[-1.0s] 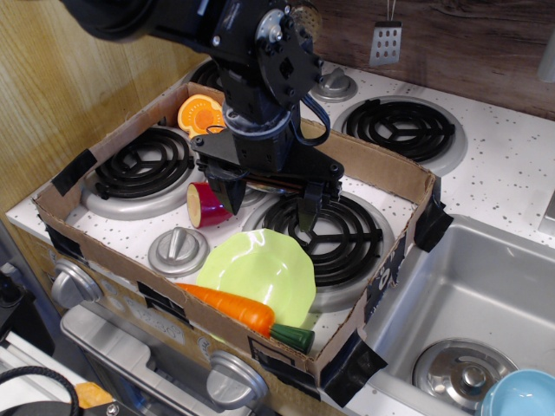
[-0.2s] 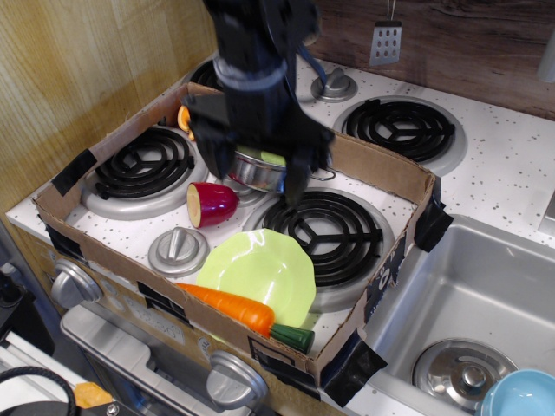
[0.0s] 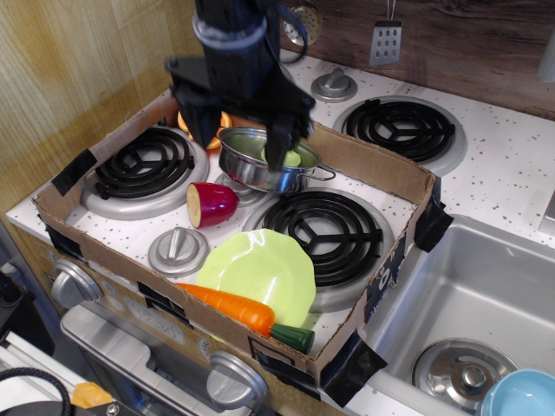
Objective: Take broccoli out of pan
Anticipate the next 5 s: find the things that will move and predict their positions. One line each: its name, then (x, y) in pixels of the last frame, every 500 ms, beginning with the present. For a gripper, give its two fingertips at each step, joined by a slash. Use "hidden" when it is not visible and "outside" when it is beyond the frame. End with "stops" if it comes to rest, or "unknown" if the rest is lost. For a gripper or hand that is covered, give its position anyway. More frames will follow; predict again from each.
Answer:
green toy broccoli: (282, 152) (282, 152) (282, 152) (281, 152) (281, 152) (280, 152) (282, 135) (277, 96) (225, 88) (154, 117) (141, 160)
black robot gripper: (204, 147)/(274, 171) (221, 86)/(280, 114) (242, 102)/(296, 127) (244, 123)/(298, 143) (246, 144)/(301, 160) (249, 162)/(301, 173) (257, 144)/(301, 155) (252, 106)/(299, 118) (196, 97)/(249, 114) (130, 128)/(178, 143) (125, 171)/(165, 182)

